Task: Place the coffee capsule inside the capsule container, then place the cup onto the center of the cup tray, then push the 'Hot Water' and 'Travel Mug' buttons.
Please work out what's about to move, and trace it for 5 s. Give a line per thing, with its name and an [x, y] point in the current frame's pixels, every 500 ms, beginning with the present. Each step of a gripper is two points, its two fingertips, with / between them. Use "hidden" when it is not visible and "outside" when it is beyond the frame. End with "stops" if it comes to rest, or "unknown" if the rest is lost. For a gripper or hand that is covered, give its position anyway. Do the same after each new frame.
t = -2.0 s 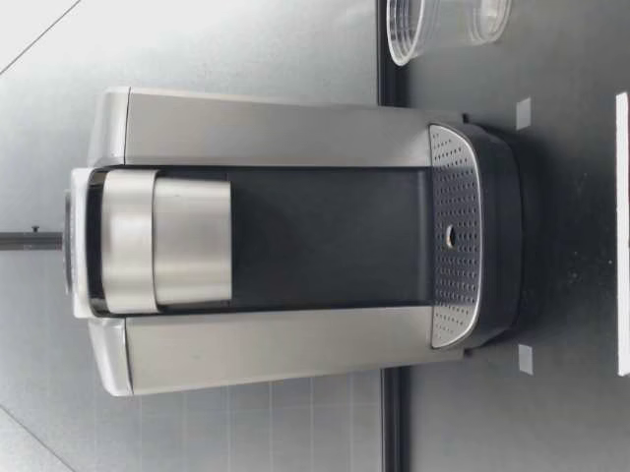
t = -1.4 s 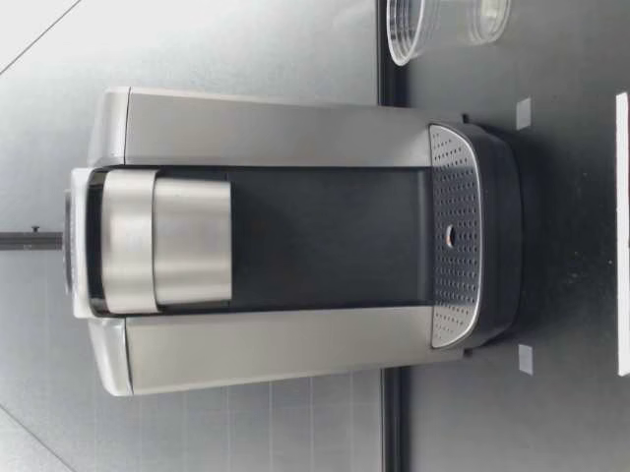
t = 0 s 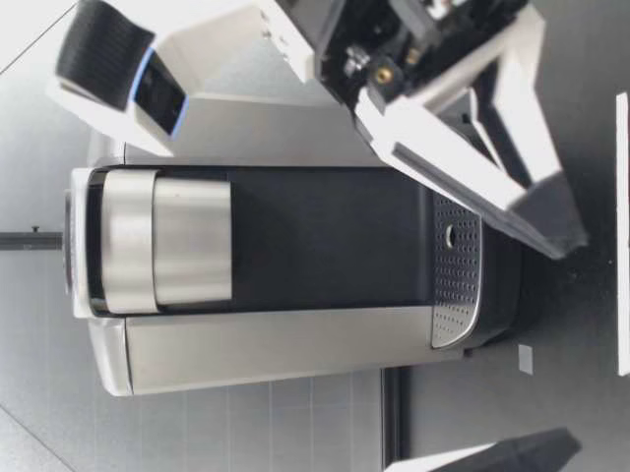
white coffee capsule: hidden hidden hidden hidden hidden hidden [526, 390] [523, 390] [518, 390] [514, 387] [465, 370]
silver coffee machine lid with handle: [111, 242] [111, 242] [111, 242] [111, 242] [111, 242] [111, 242] [111, 242] [111, 242] [109, 242] [87, 242] [55, 242]
left gripper: [575, 440]/[600, 470] [625, 416]/[628, 470] [628, 385]/[628, 463] [628, 360]/[628, 451] [628, 345]/[628, 435] [628, 354]/[628, 415] [534, 357]/[574, 417] [492, 358]/[547, 416] [488, 359]/[541, 414] [484, 356]/[537, 410] [435, 341]/[484, 393]
right gripper: [580, 246]/[560, 256] [628, 272]/[607, 283] [628, 295]/[622, 297] [628, 313]/[628, 308] [628, 323]/[628, 316] [628, 316]/[628, 310] [342, 262]/[347, 259] [184, 232]/[192, 230] [114, 218]/[122, 216] [45, 223]/[51, 221] [0, 220]/[0, 217]

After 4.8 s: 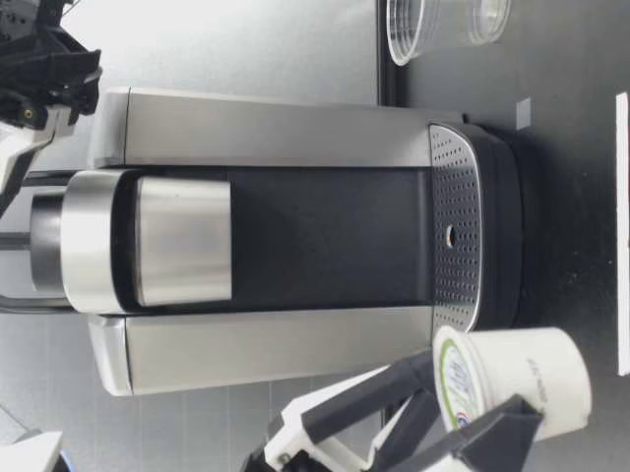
white coffee capsule: [511, 384] [397, 349] [237, 322] [78, 295] [44, 276] [62, 258] [73, 247] [85, 242] [101, 241] [108, 242] [108, 242]
silver coffee machine lid with handle: [68, 242] [35, 242] [30, 242] [24, 242] stops
left gripper: [480, 354]/[534, 406] [366, 323]/[411, 373] [213, 301]/[255, 341] [60, 280]/[99, 310] [31, 260]/[71, 283] [50, 244]/[94, 262] [55, 237]/[105, 252] [60, 234]/[116, 247] [38, 238]/[100, 247] [19, 287]/[76, 298] [34, 410]/[88, 405]
right gripper: [0, 225]/[0, 222] [0, 213]/[0, 210] [0, 208]/[0, 205] [0, 202]/[0, 200] [0, 147]/[0, 146] [0, 116]/[0, 116] [0, 112]/[0, 112] [0, 108]/[0, 108] [0, 107]/[0, 107] [0, 122]/[0, 122] [3, 144]/[8, 145]

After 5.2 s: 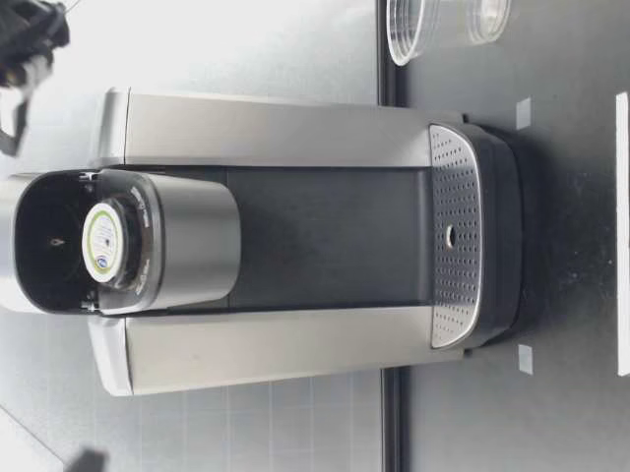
silver coffee machine lid with handle: [23, 242] [39, 242] [56, 242] [74, 242] [92, 242] [103, 242] [109, 242] stops
right gripper: [5, 152]/[13, 154] [3, 164]/[10, 165] [1, 176]/[8, 175] [4, 186]/[11, 185] [25, 191]/[34, 190] [87, 127]/[96, 126] [177, 15]/[183, 16] outside outside outside outside

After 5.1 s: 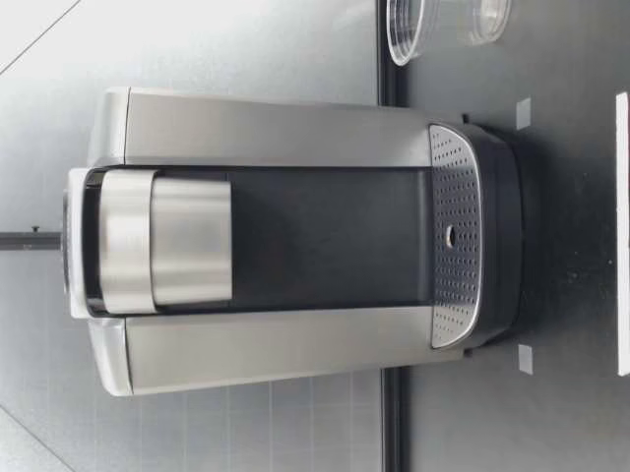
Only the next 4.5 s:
clear plastic cup: [447, 14] [453, 5] [396, 63] [381, 155] [396, 216] [396, 218] [404, 213] stops
right gripper: outside outside [352, 12]/[359, 7] [340, 108]/[347, 101] [354, 171]/[361, 161] [355, 173]/[362, 162] [365, 168]/[372, 155] [348, 183]/[372, 153] [293, 122]/[321, 100] [265, 87]/[277, 81]

